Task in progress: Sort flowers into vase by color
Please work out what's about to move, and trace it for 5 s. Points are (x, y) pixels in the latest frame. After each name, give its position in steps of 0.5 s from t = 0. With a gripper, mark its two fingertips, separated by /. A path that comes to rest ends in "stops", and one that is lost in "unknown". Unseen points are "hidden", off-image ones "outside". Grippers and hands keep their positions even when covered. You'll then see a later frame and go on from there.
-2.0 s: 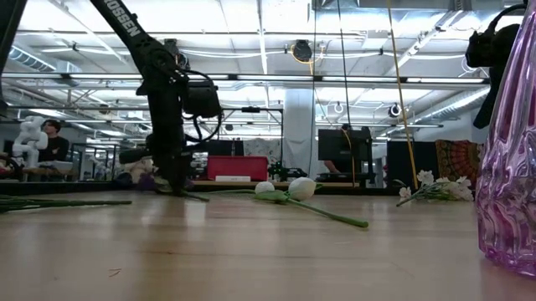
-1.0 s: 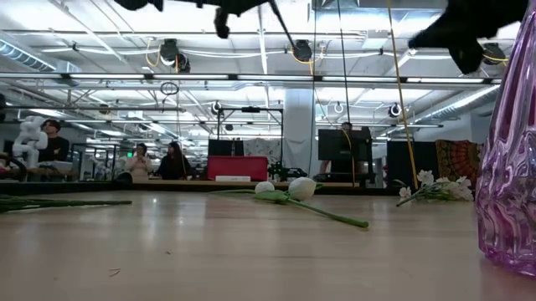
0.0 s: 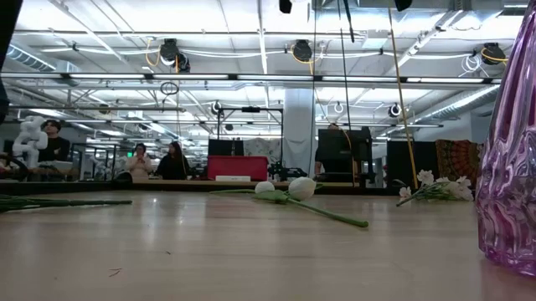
purple glass vase: (518, 159) (518, 159) (518, 159) (518, 159) (518, 159) (518, 159) (518, 159) (518, 159) (518, 159) (521, 161) (527, 165)
robot's left gripper: outside outside outside outside outside outside (256, 3)/outside stops
robot's right gripper: outside outside outside outside/(336, 0) outside outside outside outside outside outside outside

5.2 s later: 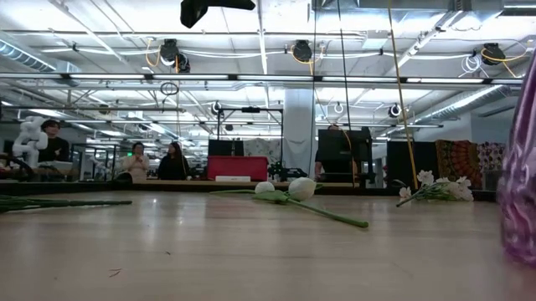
white flower with thick stem: (296, 203) (296, 203) (296, 203) (296, 203) (296, 203) (296, 203) (296, 203) (296, 203) (296, 203) (295, 204) (273, 201)
robot's left gripper: (253, 3)/outside (253, 3)/outside (253, 3)/outside (260, 34)/(264, 26) (269, 95)/(272, 92) (283, 127)/(291, 120) (276, 133)/(293, 123) (271, 140)/(291, 128) (257, 169)/(280, 165) (259, 179)/(281, 175) (260, 207)/(283, 204)

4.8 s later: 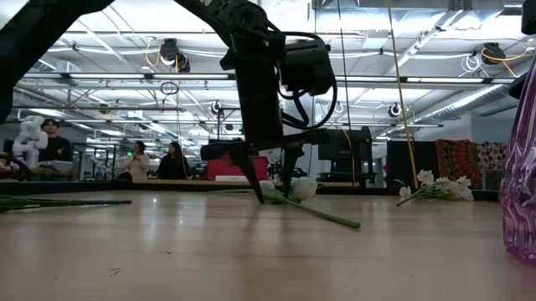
white flower with thick stem: (294, 204) (232, 194) (213, 138) (234, 69) hidden hidden hidden hidden hidden hidden hidden
robot's left gripper: (261, 204)/(284, 201) (248, 211)/(260, 211) (253, 138)/(254, 138) (241, 30)/(241, 30) outside outside outside outside outside outside outside
robot's right gripper: outside outside outside (529, 106)/(529, 106) (508, 98)/(508, 98) (486, 97)/(486, 97) (472, 105)/(472, 105) (470, 118)/(470, 118) (468, 114)/(468, 114) stops

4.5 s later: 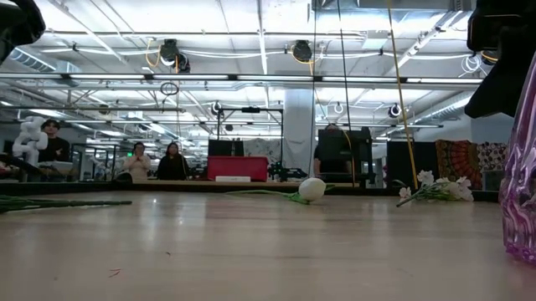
robot's left gripper: outside outside outside outside outside outside outside outside (47, 3)/outside (108, 67)/(97, 56) (135, 106)/(145, 98)
robot's right gripper: (468, 112)/(468, 112) (468, 112)/(468, 112) (468, 111)/(468, 111) (467, 111)/(467, 111) (467, 111)/(467, 111) (467, 111)/(467, 111) (467, 111)/(467, 111) (467, 112)/(467, 112) (428, 123)/(428, 123) (384, 134)/(384, 134) (353, 121)/(353, 121)

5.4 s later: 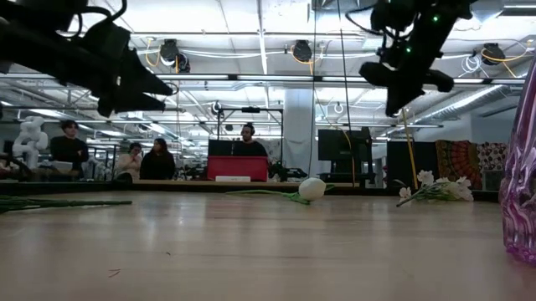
sprig of small pale blossoms: (438, 190) (438, 190) (439, 190) (440, 191) (429, 191) (410, 191) (385, 175) (331, 96) (278, 17) (244, 17) (243, 16)
robot's left gripper: (166, 105)/(172, 91) (178, 93)/(179, 77) (179, 94)/(180, 78) (173, 101)/(180, 90) (168, 118)/(172, 110) (168, 119)/(171, 109) (172, 112)/(173, 102) (198, 50)/(197, 30) (237, 14)/outside (248, 5)/outside (248, 5)/outside
robot's right gripper: (386, 115)/(387, 115) (425, 143)/(434, 143) (423, 145)/(436, 146) (414, 177)/(430, 180) (419, 207)/(436, 209) (409, 205)/(423, 206) (390, 193)/(391, 193) (328, 57)/(328, 57) outside outside outside

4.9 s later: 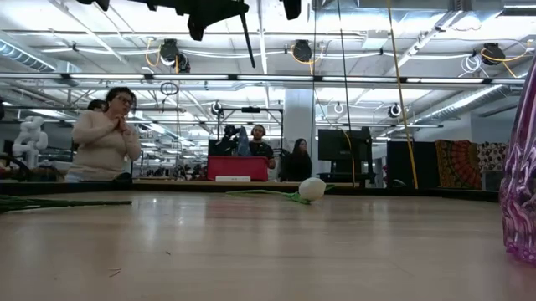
sprig of small pale blossoms: (244, 17) (242, 15) (237, 12) (178, 14) (102, 21) hidden hidden hidden hidden hidden hidden
robot's left gripper: (248, 4)/outside outside outside outside outside outside outside outside outside outside outside
robot's right gripper: outside outside outside (345, 15)/(348, 26) (424, 40)/(425, 41) (456, 31)/(456, 31) (471, 30)/(471, 30) (480, 30)/(480, 30) (479, 31)/(479, 31) (477, 31)/(477, 31) (466, 29)/(466, 29)

